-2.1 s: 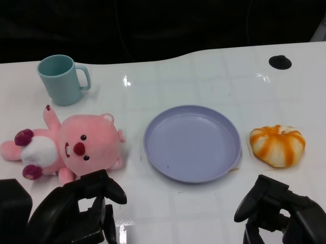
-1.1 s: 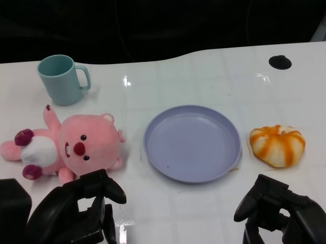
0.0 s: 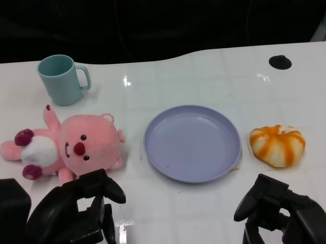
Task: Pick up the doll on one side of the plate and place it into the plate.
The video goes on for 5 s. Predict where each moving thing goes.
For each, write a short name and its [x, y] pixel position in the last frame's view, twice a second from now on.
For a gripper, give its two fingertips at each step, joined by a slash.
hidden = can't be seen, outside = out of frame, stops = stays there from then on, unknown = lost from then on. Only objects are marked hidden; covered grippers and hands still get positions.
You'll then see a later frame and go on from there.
pink plush doll: [68, 146] [68, 146] [68, 146] [68, 146] [68, 146] [68, 146] [67, 146] [68, 142] [68, 137] [72, 138] [86, 133]
left gripper: [114, 243]/[124, 202] [117, 236]/[126, 193] [118, 194]/[125, 159] [101, 171]/[107, 123] [75, 162]/[84, 105] [57, 162]/[68, 106] [50, 165]/[61, 119] [53, 160]/[61, 126] [55, 151]/[61, 124] [61, 151]/[62, 125] [76, 146]/[75, 118]

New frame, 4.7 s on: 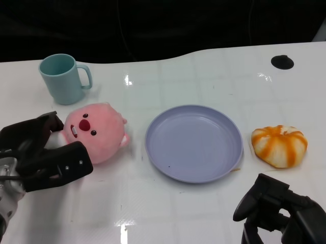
pink plush doll: [74, 139] [94, 129] [123, 119] [162, 116] [184, 126] [189, 141] stops
left gripper: [64, 151]/[62, 125] [84, 143]/[83, 113] [113, 134]/[112, 102] [151, 129]/[151, 98] [171, 132]/[174, 102] [172, 134]/[181, 103] [174, 132]/[184, 97] [167, 130]/[177, 96] [144, 155]/[150, 122] [126, 208]/[127, 163] [118, 234]/[122, 185]

